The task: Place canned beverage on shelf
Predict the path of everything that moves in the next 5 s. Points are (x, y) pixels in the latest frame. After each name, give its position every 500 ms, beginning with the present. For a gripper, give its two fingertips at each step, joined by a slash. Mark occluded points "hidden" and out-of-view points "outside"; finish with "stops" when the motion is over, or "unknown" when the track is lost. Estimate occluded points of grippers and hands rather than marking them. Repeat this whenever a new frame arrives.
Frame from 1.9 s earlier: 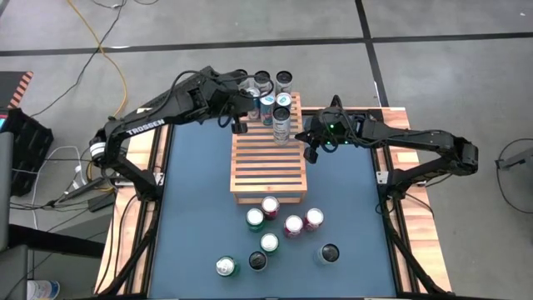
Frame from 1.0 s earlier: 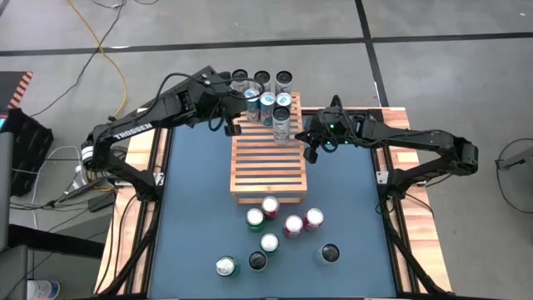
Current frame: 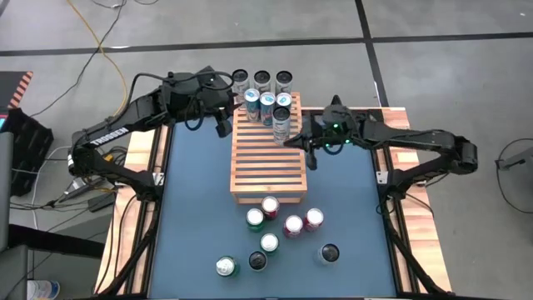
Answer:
robot's left gripper: (238, 94)/(241, 102) (234, 100)/(237, 108) (236, 103)/(239, 111) (239, 110)/(241, 118) (250, 120)/(252, 128) (259, 128)/(259, 136) (267, 138)/(269, 146) (273, 132)/(279, 146) (276, 130)/(282, 141) stops

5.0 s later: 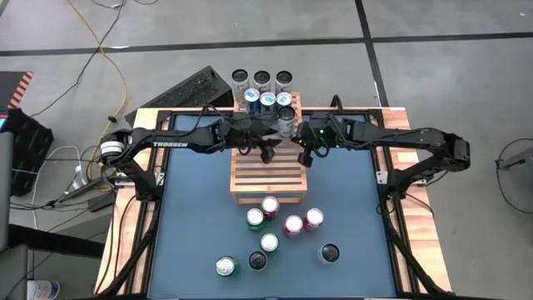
robot's left gripper: (278, 131)/(282, 139) (270, 130)/(274, 139) (245, 108)/(251, 117) (240, 142)/(241, 152) (256, 188)/(254, 205) (246, 191)/(246, 208) (250, 139)/(255, 157) (253, 104)/(257, 121) (255, 92)/(259, 107) (254, 88)/(257, 104) (255, 87)/(258, 103)
robot's right gripper: (291, 140)/(291, 140) (292, 139)/(292, 139) (303, 124)/(303, 124) (313, 118)/(313, 118) (316, 126)/(316, 126) (307, 111)/(307, 111) (300, 110)/(300, 110) (303, 116)/(303, 116) (302, 118)/(302, 118) (304, 122)/(304, 122) (303, 123)/(303, 123)

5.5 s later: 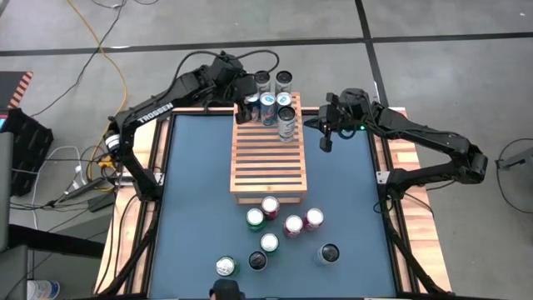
robot's left gripper: (254, 89)/(258, 105) (254, 92)/(257, 107) (251, 95)/(254, 108) (249, 95)/(251, 108) (249, 93)/(251, 108) (249, 94)/(251, 108) (248, 91)/(251, 108) (250, 86)/(254, 104) (249, 127)/(249, 147) (244, 200)/(243, 222) (256, 242)/(251, 265)

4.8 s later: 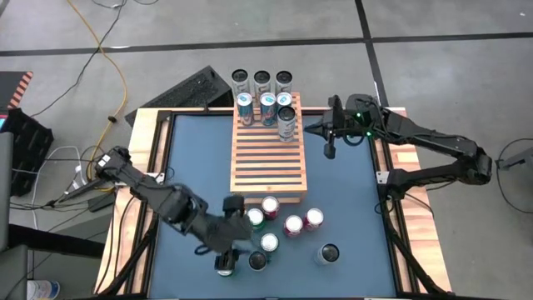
robot's left gripper: (253, 229)/(250, 251) (278, 253)/(273, 277) (270, 255)/(265, 278) (268, 251)/(262, 274) (264, 252)/(256, 273) (265, 248)/(255, 270) (265, 250)/(254, 271) (259, 242)/(249, 265) (268, 248)/(259, 271) stops
robot's right gripper: (304, 129)/(304, 129) (303, 136)/(303, 136) (302, 137)/(302, 137) (302, 137)/(302, 137) (301, 138)/(301, 138) (302, 138)/(302, 138) (302, 138)/(302, 138) (302, 139)/(302, 139) (306, 143)/(306, 143) stops

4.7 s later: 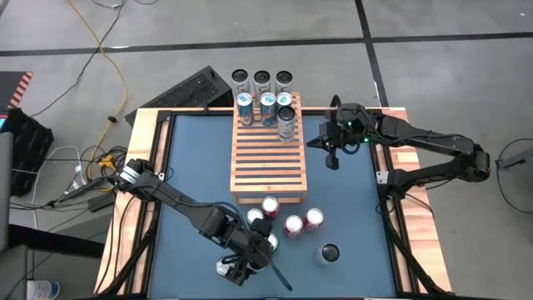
silver can with black lid: (258, 260) (258, 260) (257, 260) (257, 260) (257, 259) (257, 249) (260, 227) (258, 185) (256, 143) (258, 127) (262, 127)
robot's left gripper: (267, 252)/(257, 273) (265, 251)/(254, 272) (266, 251)/(254, 271) (266, 255)/(255, 273) (266, 253)/(259, 269) (265, 247)/(262, 264) (261, 216)/(263, 235) (253, 164)/(257, 181) (259, 127)/(262, 143) (259, 113)/(260, 128) (263, 114)/(264, 128)

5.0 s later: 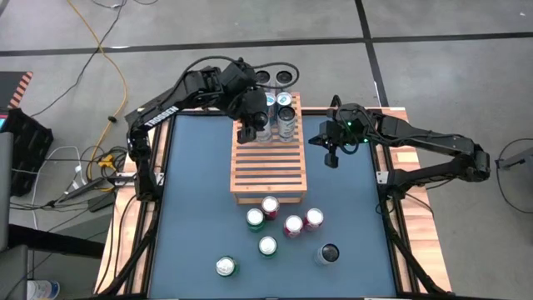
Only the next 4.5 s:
robot's left gripper: (263, 114)/(264, 128) (266, 114)/(267, 128) (266, 112)/(268, 127) (266, 110)/(268, 126) (265, 109)/(268, 125) (267, 111)/(268, 128) (269, 113)/(269, 130) (268, 110)/(269, 129) (266, 103)/(268, 126) (266, 96)/(268, 120)

